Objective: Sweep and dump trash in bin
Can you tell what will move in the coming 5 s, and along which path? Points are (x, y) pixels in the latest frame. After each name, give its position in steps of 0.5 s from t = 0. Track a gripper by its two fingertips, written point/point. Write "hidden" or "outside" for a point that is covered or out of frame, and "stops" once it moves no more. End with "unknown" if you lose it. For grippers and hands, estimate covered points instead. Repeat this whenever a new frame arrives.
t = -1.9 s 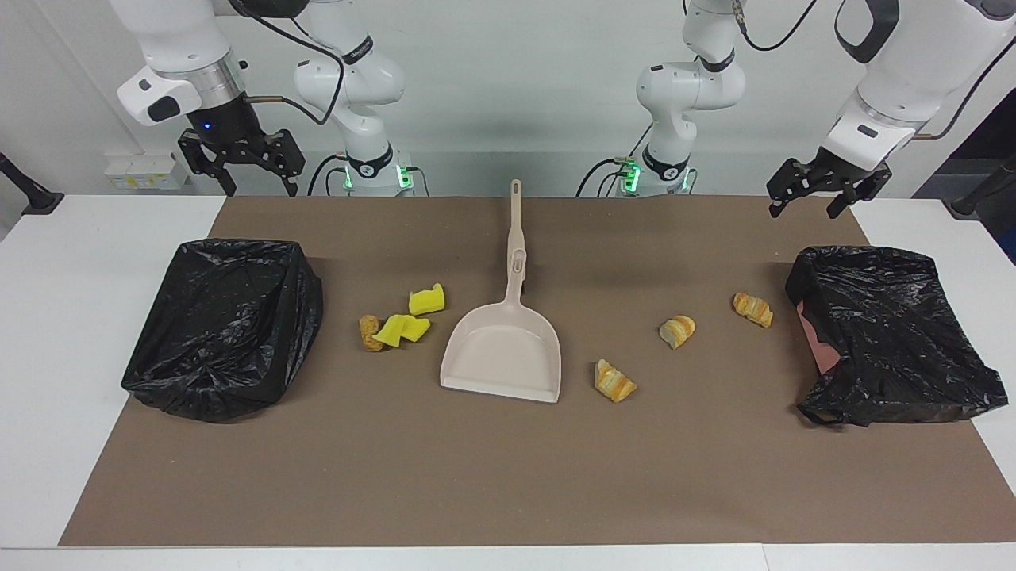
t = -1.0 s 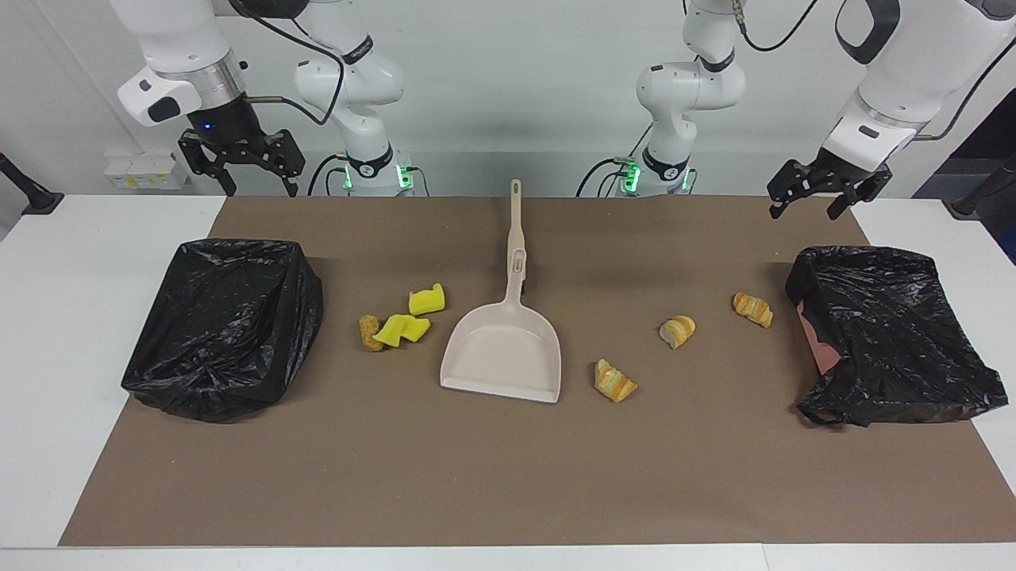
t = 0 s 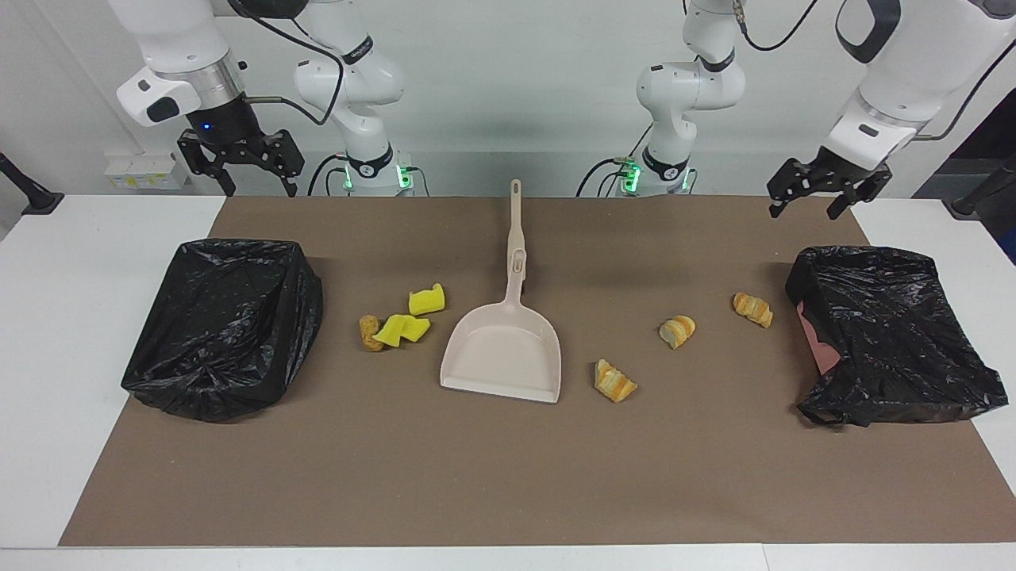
beige hand brush: (516, 236) (516, 236) (516, 236) (516, 236) (516, 236) (517, 235) (542, 239) (597, 254) (677, 271) (752, 270) (766, 272)
robot's left gripper: (776, 213)/(829, 215) (678, 222)/(728, 232) (587, 218)/(629, 233) (520, 214)/(558, 225) (498, 213)/(534, 224) (510, 222)/(526, 226) (527, 215)/(537, 216) (579, 233)/(589, 231) (659, 244)/(670, 240) (741, 246)/(752, 242) (749, 255)/(759, 252)
robot's right gripper: (234, 193)/(291, 194) (232, 193)/(289, 194) (231, 192)/(288, 194) (246, 201)/(301, 202) (250, 199)/(304, 200) (251, 199)/(304, 200) (251, 199)/(305, 200) (293, 205)/(346, 208) (400, 241)/(449, 246) (467, 271)/(512, 275) (490, 276)/(531, 278)

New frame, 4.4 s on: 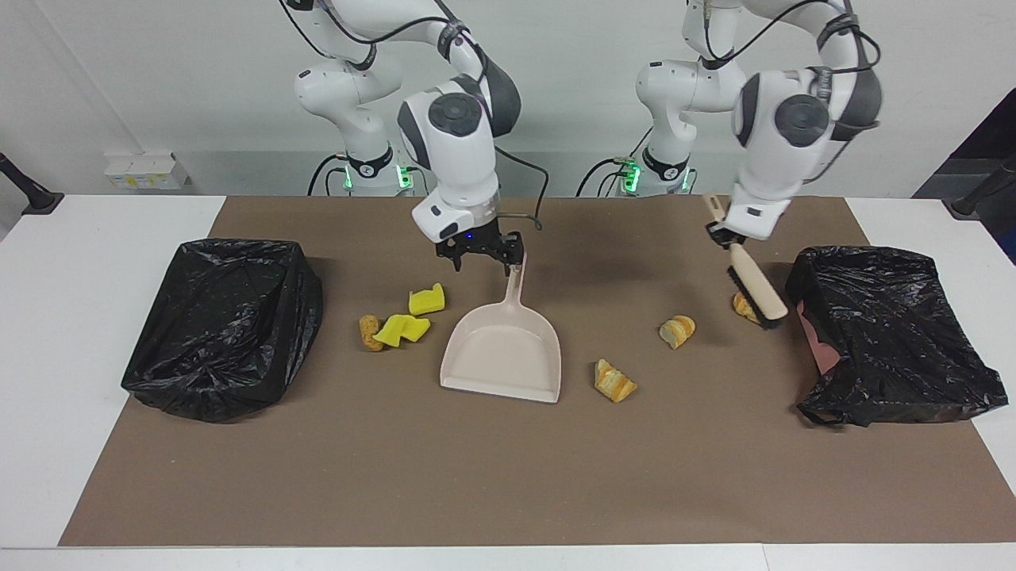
beige dustpan: (503, 339) (503, 339) (503, 339) (525, 342) (523, 317) (522, 310) stops
beige hand brush: (749, 270) (767, 271) (736, 284) (663, 290) (645, 302) (667, 336) (687, 369) (631, 359) (587, 316) (592, 293) (630, 292)
croissant piece: (752, 309) (752, 309) (720, 312) (643, 315) (620, 317) (619, 317) (619, 317) (618, 320) (613, 314) stops
croissant piece: (678, 330) (678, 330) (678, 330) (646, 347) (629, 361) (630, 362) (632, 363) (606, 348) (560, 318) (548, 310) (549, 307)
croissant piece: (613, 381) (613, 381) (613, 381) (613, 381) (613, 381) (613, 381) (613, 381) (584, 375) (542, 344) (531, 338) (532, 337)
robot's left gripper: (728, 246)/(740, 242) (752, 252)/(762, 248) (720, 263)/(731, 261) (655, 268)/(666, 268) (637, 276)/(648, 277) (678, 304)/(690, 306) (684, 339)/(697, 342) (639, 334)/(650, 339) (601, 294)/(611, 300) (584, 261)/(595, 264) (642, 272)/(654, 272)
robot's right gripper: (461, 269)/(507, 274) (490, 275)/(531, 277) (494, 279)/(523, 280) (500, 282)/(513, 279) (457, 275)/(467, 265) (449, 285)/(455, 274) (462, 280)/(467, 269) stops

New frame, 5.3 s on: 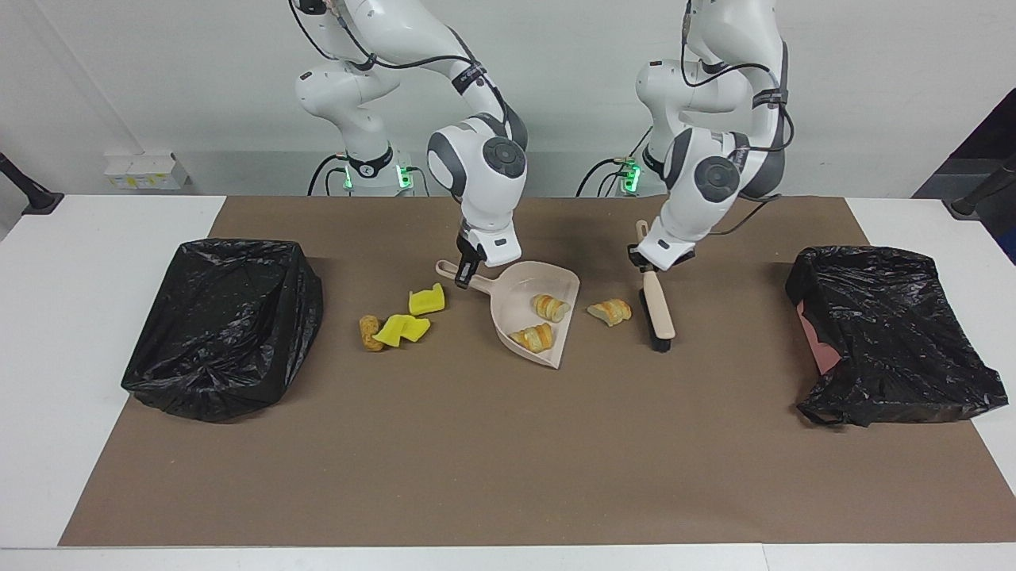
beige dustpan: (524, 308) (524, 308) (524, 308) (511, 308) (446, 299) (324, 275) (194, 253) (167, 259) (161, 261) (161, 263) (161, 240)
beige hand brush: (654, 293) (577, 276) (587, 285) (623, 295) (597, 273) (566, 252) (554, 246) stops
croissant piece: (610, 312) (551, 308) (536, 309) (523, 308) (458, 298) (339, 274) (214, 253) (199, 262) (210, 266) (248, 276) (265, 281)
croissant piece: (549, 306) (521, 306) (513, 305) (498, 305) (430, 293) (310, 267) (183, 247) (160, 260) (175, 267) (218, 279) (238, 286)
croissant piece: (533, 336) (533, 338) (534, 338) (518, 340) (439, 333) (311, 310) (187, 288) (183, 295) (196, 296) (220, 310) (225, 323)
robot's left gripper: (642, 270)/(652, 270) (573, 255)/(583, 256) (566, 258)/(576, 259) (625, 274)/(636, 275) (585, 248)/(596, 248) (547, 222)/(558, 222) (538, 228)/(560, 226) (551, 246)/(589, 244) (614, 275)/(657, 275) (712, 290)/(760, 293) (762, 266)/(816, 267)
robot's right gripper: (462, 287)/(467, 276) (462, 287)/(467, 276) (462, 287)/(467, 276) (458, 287)/(463, 276) (377, 265)/(387, 255) (227, 233)/(241, 222) (100, 214)/(113, 203) (65, 235)/(73, 222) (66, 250)/(68, 236) (67, 252)/(69, 236) (47, 215)/(52, 200)

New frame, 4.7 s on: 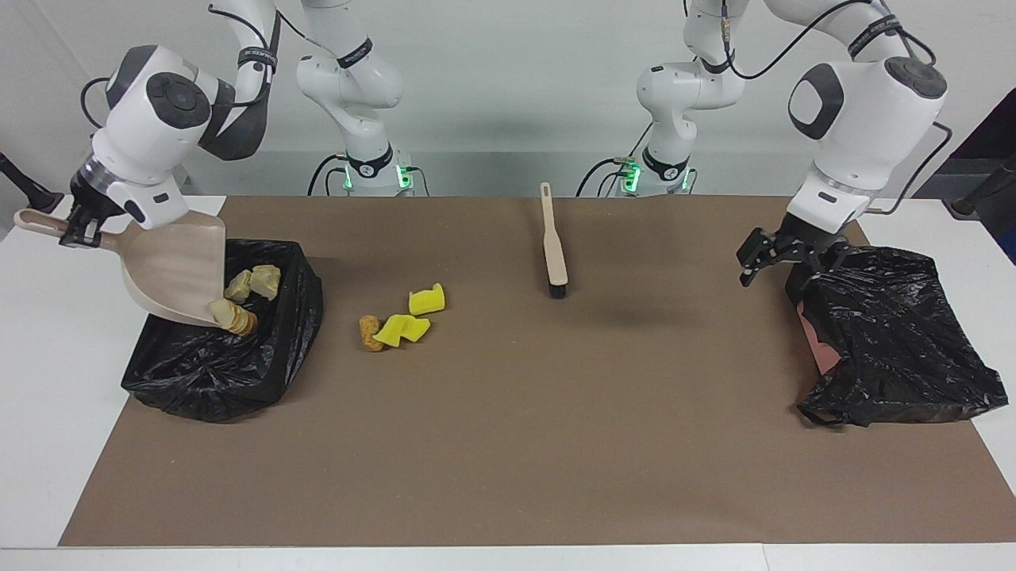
beige dustpan: (159, 263) (163, 220) (254, 237) (347, 283) (437, 326) (508, 371) (553, 384) (578, 391) stops
robot's left gripper: (745, 283)/(795, 286) (775, 250)/(828, 250) (778, 225)/(831, 225) (778, 213)/(831, 213) (775, 214)/(829, 214) (772, 222)/(826, 222) (773, 222)/(826, 222) (773, 222)/(826, 223) (746, 231)/(800, 235) (669, 262)/(720, 273) (587, 308)/(633, 319)
robot's right gripper: (66, 244)/(69, 228) (54, 177)/(64, 163) (162, 180)/(177, 171) (280, 211)/(297, 206) (407, 260)/(423, 257) (491, 302)/(507, 302) (553, 321)/(567, 320) (555, 323)/(576, 321) (536, 278)/(581, 274) (536, 223)/(576, 218) (526, 212)/(562, 207)

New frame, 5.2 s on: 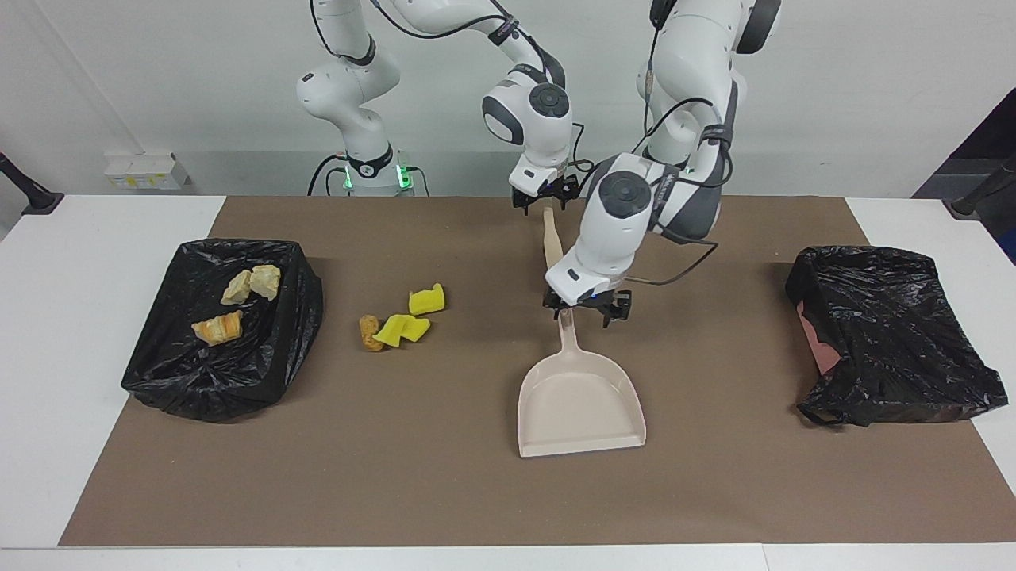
beige dustpan: (579, 392) (569, 393) (587, 406) (604, 418) (609, 400) (601, 354) (562, 324) (536, 317) (528, 317) stops
beige hand brush: (552, 244) (551, 243) (542, 247) (480, 250) (392, 273) (342, 284) (366, 284) (420, 277) (474, 277) (475, 286) (430, 300)
yellow sponge piece: (426, 300) (426, 300) (426, 300) (426, 300) (426, 300) (426, 300) (426, 300) (446, 294) (482, 289) (498, 290) (497, 289)
yellow sponge piece: (414, 328) (414, 328) (414, 328) (414, 328) (414, 328) (415, 328) (424, 324) (464, 313) (505, 308) (518, 311) (519, 312)
yellow and green sponge piece: (392, 330) (392, 330) (392, 330) (392, 330) (392, 330) (392, 330) (405, 338) (442, 341) (483, 343) (502, 346) (502, 346)
brown nugget: (371, 332) (371, 332) (371, 332) (371, 332) (371, 332) (372, 332) (383, 332) (424, 332) (456, 329) (466, 327) (467, 327)
robot's left gripper: (558, 317)/(603, 324) (543, 330)/(568, 331) (571, 342)/(588, 342) (613, 347)/(629, 351) (653, 336)/(667, 346) (661, 323)/(666, 337) (614, 296)/(617, 309) (583, 294)/(586, 306) stops
robot's right gripper: (526, 213)/(561, 208) (540, 216)/(551, 214) (532, 219)/(542, 218) (473, 213)/(484, 214) (389, 232)/(401, 234) (336, 243)/(348, 244) (351, 246)/(362, 246) (405, 244)/(416, 242) (468, 240)/(478, 237) (469, 233)/(480, 230) (411, 262)/(422, 260)

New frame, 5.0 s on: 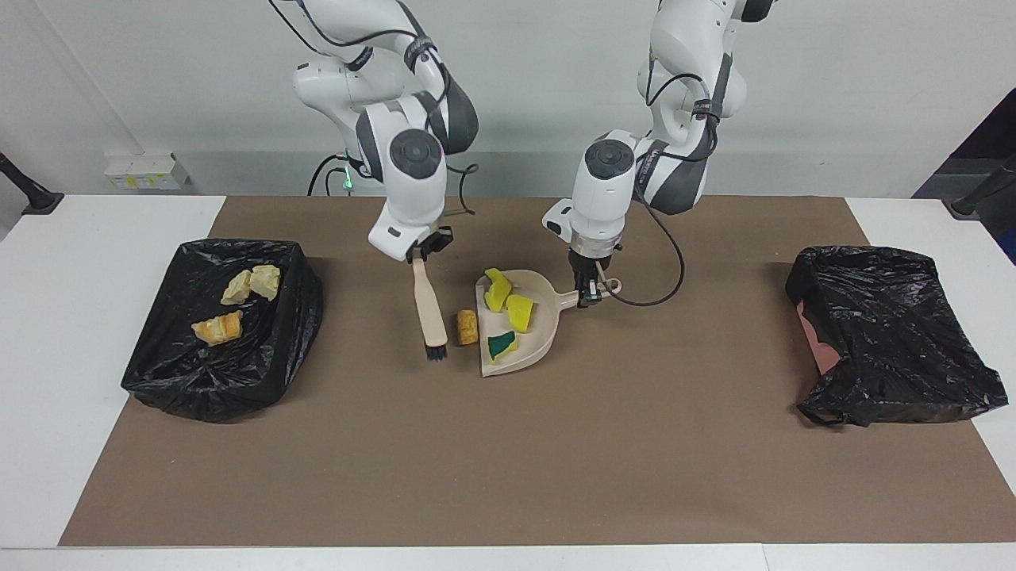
beige dustpan: (527, 317) (527, 317) (529, 327) (571, 339) (644, 336) (738, 317) (830, 300) (897, 290) (929, 291) (971, 295) (994, 287)
beige hand brush: (427, 300) (480, 297) (492, 290) (480, 257) (512, 231) (520, 236) stops
yellow sponge piece: (497, 289) (498, 289) (511, 296) (549, 306) (620, 301) (710, 282) (799, 269) (860, 263) (883, 268) (887, 293) (891, 300)
yellow sponge piece: (519, 312) (521, 311) (539, 316) (583, 326) (655, 323) (750, 303) (840, 286) (904, 274) (931, 276) (940, 296) (937, 314)
yellow and green sponge piece: (502, 346) (512, 346) (516, 357) (561, 372) (637, 372) (733, 353) (832, 334) (902, 324) (920, 326) (918, 341) (911, 343)
brown nugget: (467, 327) hidden (518, 324) (556, 336) (630, 332) (724, 314) (817, 299) (880, 292) (894, 300) (876, 325) (876, 325)
robot's left gripper: (579, 294)/(582, 306) (578, 293)/(581, 306) (585, 303)/(589, 315) (626, 318)/(632, 332) (710, 314)/(717, 329) (812, 291)/(820, 306) (902, 266)/(913, 280) (975, 247)/(989, 259) (1011, 244)/outside outside outside
robot's right gripper: (411, 259)/(423, 257) (461, 265)/(472, 262) (475, 252)/(486, 249) (470, 214)/(482, 213) (503, 199)/(513, 198) (513, 209)/(523, 208) (505, 213)/(525, 212) (490, 231)/(529, 231) (444, 265)/(487, 268) (394, 279)/(440, 285) (331, 267)/(380, 274)

